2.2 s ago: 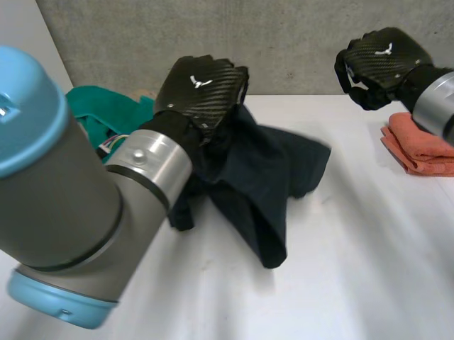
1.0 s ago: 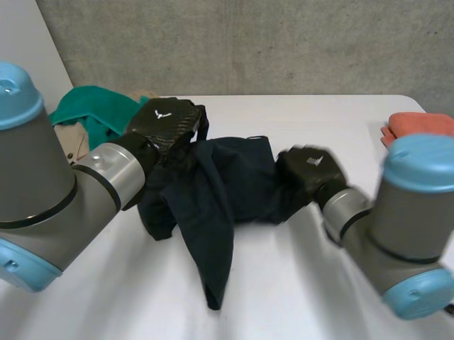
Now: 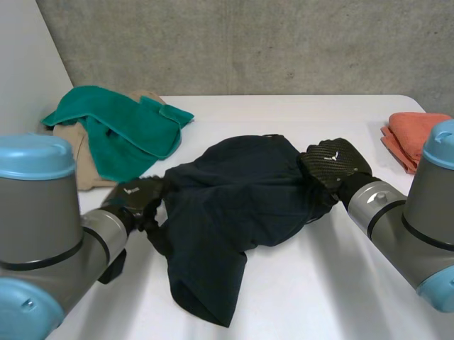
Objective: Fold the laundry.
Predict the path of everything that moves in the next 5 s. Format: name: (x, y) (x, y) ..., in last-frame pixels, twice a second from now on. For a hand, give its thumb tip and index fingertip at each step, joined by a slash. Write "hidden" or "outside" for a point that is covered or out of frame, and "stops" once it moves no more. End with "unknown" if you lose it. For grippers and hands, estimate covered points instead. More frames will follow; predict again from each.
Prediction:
dark navy shorts: (238, 209) (258, 178) (278, 122) (298, 28) (259, 161) (262, 169) (264, 169) (264, 169) (264, 167) (262, 153) (261, 136)
left robot hand: (167, 254)/(175, 188) (157, 189)/(167, 151) (150, 150)/(162, 129) outside (164, 189)/(174, 171) (176, 198)/(187, 174) (185, 220)/(203, 179) (180, 202)/(192, 175) (178, 194)/(188, 173) (175, 176)/(185, 156) (171, 155)/(181, 135)
right robot hand: (316, 197)/(303, 176) (356, 134)/(342, 114) (379, 96)/(365, 76) outside (336, 183)/(324, 163) (336, 190)/(324, 173) (336, 199)/(324, 180) (344, 221)/(329, 192) (338, 209)/(326, 189) (337, 178)/(326, 160) (339, 143)/(327, 126)

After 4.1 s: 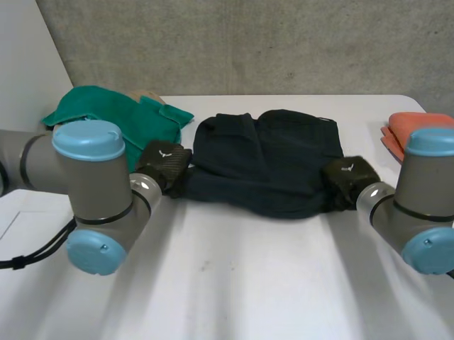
dark navy shorts: (264, 166) (262, 150) (260, 133) (257, 138) (247, 220) (241, 237) (238, 235) (235, 230) (238, 225) (241, 220) (246, 215)
left robot hand: (177, 193)/(188, 173) (174, 172)/(184, 152) (170, 151)/(180, 130) (165, 167)/(176, 145) (160, 276)/(175, 248) (174, 201)/(193, 164) (173, 199)/(185, 177) (161, 217)/(172, 195) (170, 274)/(183, 239) (179, 331)/(194, 283) (177, 310)/(192, 274)
right robot hand: (336, 205)/(325, 187) (337, 171)/(326, 153) (339, 136)/(327, 119) (342, 134)/(329, 117) (347, 243)/(330, 222) (340, 255)/(323, 235) (338, 255)/(321, 235) (337, 248)/(320, 228) (338, 231)/(321, 212) (339, 214)/(322, 195) (342, 214)/(324, 194)

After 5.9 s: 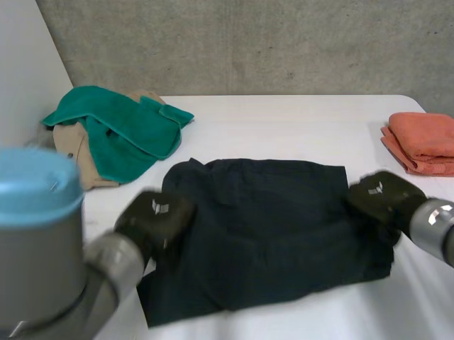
dark navy shorts: (259, 237) (255, 183) (255, 191) (264, 188) (286, 202) (294, 203) (290, 202) (280, 202) (271, 204) (264, 209) (258, 214)
left robot hand: (176, 255)/(192, 228) (181, 142)/(191, 119) (177, 156)/(192, 98) (184, 169)/(199, 113) (168, 175)/(179, 105) (164, 175)/(173, 102) (169, 179)/(180, 107) (168, 183)/(179, 110) (173, 191)/(185, 120) (189, 205)/(200, 137) (205, 218)/(215, 155)
right robot hand: (365, 228)/(348, 209) (324, 144)/(313, 125) (343, 221)/(323, 177) (360, 204)/(349, 180) (300, 195)/(278, 169) (286, 226)/(255, 189) (381, 212)/(358, 168) (324, 185)/(305, 155) (291, 175)/(272, 149) (294, 191)/(270, 154) (298, 206)/(267, 159)

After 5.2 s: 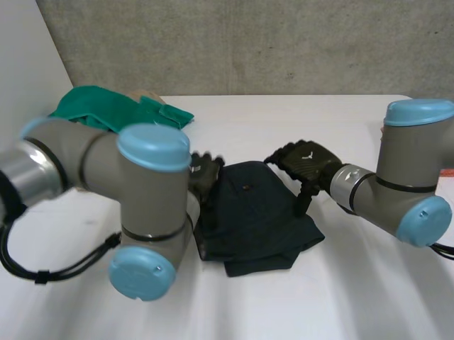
dark navy shorts: (255, 216) (243, 213) (247, 194) (316, 110) (392, 108) (421, 132) stops
green towel: (122, 131) (122, 131) (122, 131) (122, 131) (122, 131) (122, 131) (122, 131) (142, 143) (194, 173) (245, 203) (264, 213)
left robot hand: (211, 224)/(221, 161) (237, 197)/(269, 128) (258, 173)/(309, 98) (260, 159)/(309, 75) (256, 162)/(305, 80) (255, 157)/(305, 71) (191, 131)/(228, 53) (115, 134)/(133, 83) (171, 164)/(189, 115) (227, 195)/(246, 148) (239, 202)/(255, 163)
right robot hand: (299, 212)/(266, 161) (282, 217)/(260, 183) (279, 202)/(266, 180) (332, 106)/(319, 79) outside outside outside (352, 170)/(332, 118) (358, 178)/(340, 125) (364, 186)/(349, 133) (359, 191)/(345, 146)

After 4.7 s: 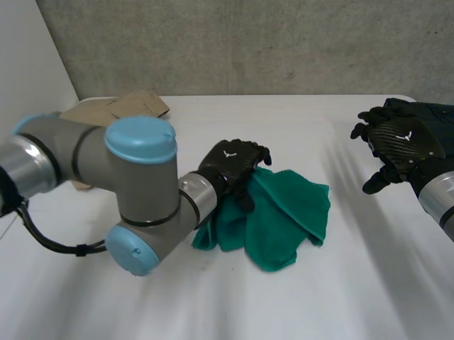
green towel: (265, 215) (264, 212) (262, 210) (261, 205) (261, 163) (260, 57) (253, 127) (249, 169) stops
left robot hand: (249, 207)/(268, 161) (233, 198)/(247, 164) (216, 190)/(225, 166) (195, 179)/(201, 163) (164, 163)/(172, 147) outside outside (161, 217)/(167, 179) (141, 218)/(147, 196) (139, 212)/(146, 183) (135, 211)/(141, 190)
right robot hand: (367, 189)/(353, 136) (353, 192)/(340, 152) (339, 195)/(328, 168) (335, 184)/(324, 169) (363, 130)/(350, 118) outside outside (350, 190)/(339, 179) (357, 189)/(346, 178) (356, 194)/(345, 183) (355, 196)/(345, 184)

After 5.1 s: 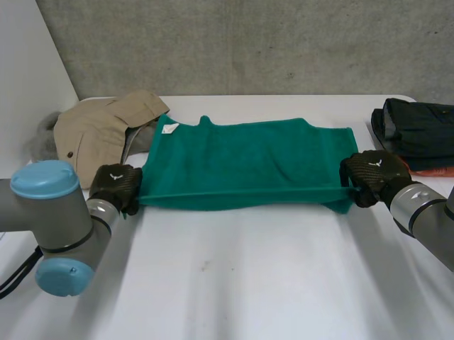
green towel: (247, 166) (252, 174) (252, 174) (251, 174) (249, 173) (249, 171) (255, 172) (266, 194) (274, 207) (275, 206) (276, 202)
left robot hand: (134, 210)/(140, 193) (132, 203)/(138, 186) (126, 199)/(132, 183) (119, 194)/(125, 178) (116, 192)/(122, 176) (104, 191)/(110, 174) (86, 185)/(94, 166) (129, 161)/(137, 141) (151, 161)/(162, 131) (143, 196)/(160, 142) (135, 199)/(153, 135)
right robot hand: (355, 196)/(345, 184) (372, 201)/(347, 155) (342, 193)/(311, 165) (333, 179)/(319, 170) (337, 178)/(322, 168) (359, 177)/(345, 166) (422, 180)/(403, 157) (401, 184)/(378, 146) (397, 196)/(375, 156) (418, 220)/(406, 197) (319, 188)/(304, 170)

